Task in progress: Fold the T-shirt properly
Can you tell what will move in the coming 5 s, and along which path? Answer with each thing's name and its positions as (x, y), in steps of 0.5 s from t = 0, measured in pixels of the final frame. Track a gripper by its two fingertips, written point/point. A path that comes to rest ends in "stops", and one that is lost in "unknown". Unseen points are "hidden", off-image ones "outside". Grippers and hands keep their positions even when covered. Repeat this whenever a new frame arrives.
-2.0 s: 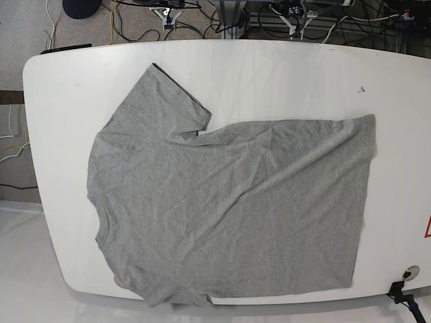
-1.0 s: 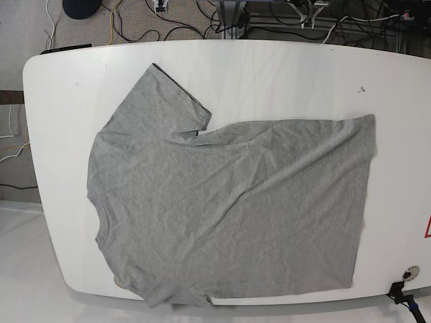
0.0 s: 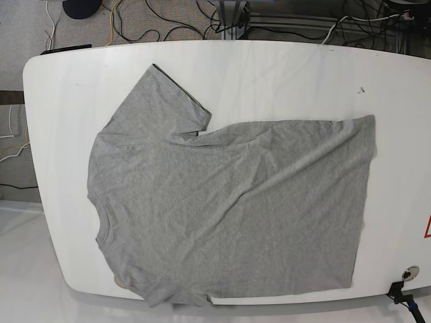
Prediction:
robot's left gripper: outside outside (314, 30)/(314, 30) (357, 78)/(356, 78) (363, 91)/(363, 91) (379, 118)/(371, 118) (372, 122)/(359, 128) (364, 130)/(352, 136) (361, 136)/(349, 143) (355, 147)/(355, 147) (355, 143)/(354, 143)
robot's right gripper: outside outside outside (112, 18)/(112, 18) (102, 59)/(98, 58) (106, 74)/(101, 73) (107, 78)/(97, 76) (108, 78)/(98, 75) (109, 77)/(99, 74) (113, 76)/(102, 74) (115, 79)/(105, 78)

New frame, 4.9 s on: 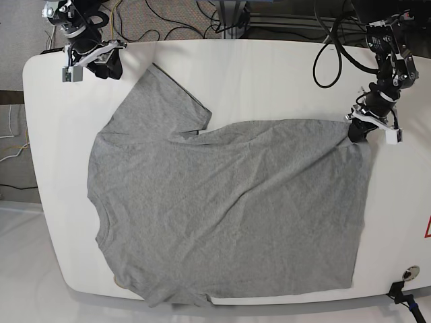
grey T-shirt: (222, 201) (222, 201) (222, 200) (224, 197) (224, 196) (224, 196) (225, 195) (230, 188) (233, 184) stops
robot's left gripper: (354, 142)/(354, 142) (354, 141)/(354, 141) (358, 146)/(357, 146) (363, 142)/(362, 143) (362, 145)/(362, 145) (363, 142)/(362, 142) (362, 139)/(362, 139) (357, 121)/(357, 122) (367, 123)/(366, 123) (367, 127)/(367, 127) (367, 127)/(367, 127)
robot's right gripper: (117, 76)/(106, 76) (139, 85)/(131, 85) (134, 93)/(133, 93) (143, 78)/(143, 78) (135, 82)/(135, 82) (162, 65)/(149, 69) (153, 68)/(153, 68) (147, 81)/(147, 81) (146, 78)/(136, 77) (150, 67)/(135, 63) (169, 61)/(154, 58)

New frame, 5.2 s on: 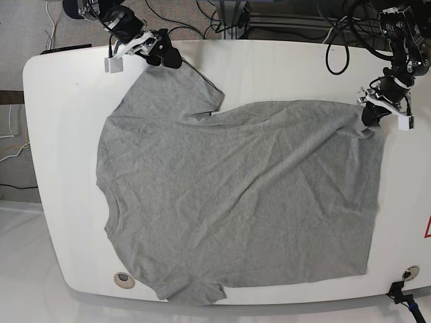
grey T-shirt: (233, 184) (233, 185) (233, 185) (233, 185) (233, 177) (232, 169) (233, 175) (234, 185) (234, 196) (235, 201) (236, 205)
robot's left gripper: (367, 127)/(367, 127) (367, 127)/(367, 127) (367, 127)/(367, 127) (368, 123)/(368, 123) (358, 103)/(357, 103) (360, 97)/(359, 97) (361, 135)/(360, 135) (370, 149)/(370, 149) (377, 170)/(376, 170) (371, 167)/(370, 167) (379, 180)/(378, 181)
robot's right gripper: (172, 65)/(157, 62) (177, 81)/(163, 78) (166, 85)/(165, 85) (164, 78)/(164, 78) (165, 57)/(165, 57) (156, 49)/(156, 49) (144, 99)/(144, 99) (142, 146)/(142, 146) (146, 176)/(146, 176) (144, 208)/(144, 208) (142, 218)/(142, 218)

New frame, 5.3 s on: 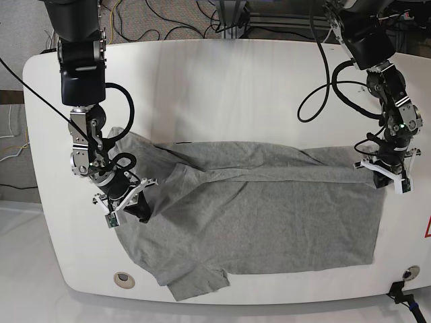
grey T-shirt: (236, 207) (236, 208) (236, 209) (236, 209) (236, 209) (237, 210) (237, 211) (238, 211) (238, 211) (239, 209) (240, 183)
robot's left gripper: (381, 188)/(380, 188) (384, 198)/(383, 198) (401, 186)/(375, 192) (400, 171)/(370, 167) (400, 168)/(369, 164) (404, 159)/(374, 157) (403, 155)/(374, 153) (402, 156)/(377, 159) (396, 153)/(372, 157) (379, 157)/(378, 157) (385, 128)/(383, 128)
robot's right gripper: (141, 223)/(141, 223) (138, 224)/(138, 224) (146, 217)/(129, 221) (117, 176)/(89, 182) (124, 139)/(98, 143) (130, 148)/(103, 151) (115, 153)/(113, 153) (115, 153)/(113, 153) (115, 153)/(113, 153) (115, 152)/(113, 152) (119, 123)/(117, 123)

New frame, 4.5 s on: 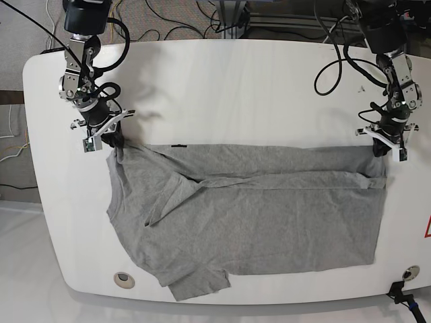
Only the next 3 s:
grey T-shirt: (239, 209) (240, 183) (237, 153) (236, 139) (234, 135) stops
robot's left gripper: (379, 157)/(378, 157) (385, 128)/(383, 128) (380, 89)/(378, 88) (379, 73)/(377, 73) (375, 72)/(374, 71) (395, 75)/(378, 70) (388, 132)/(369, 126)
robot's right gripper: (115, 152)/(113, 152) (119, 123)/(117, 123) (108, 86)/(106, 86) (109, 64)/(107, 65) (102, 65)/(100, 65) (108, 76)/(96, 79) (118, 114)/(105, 118)

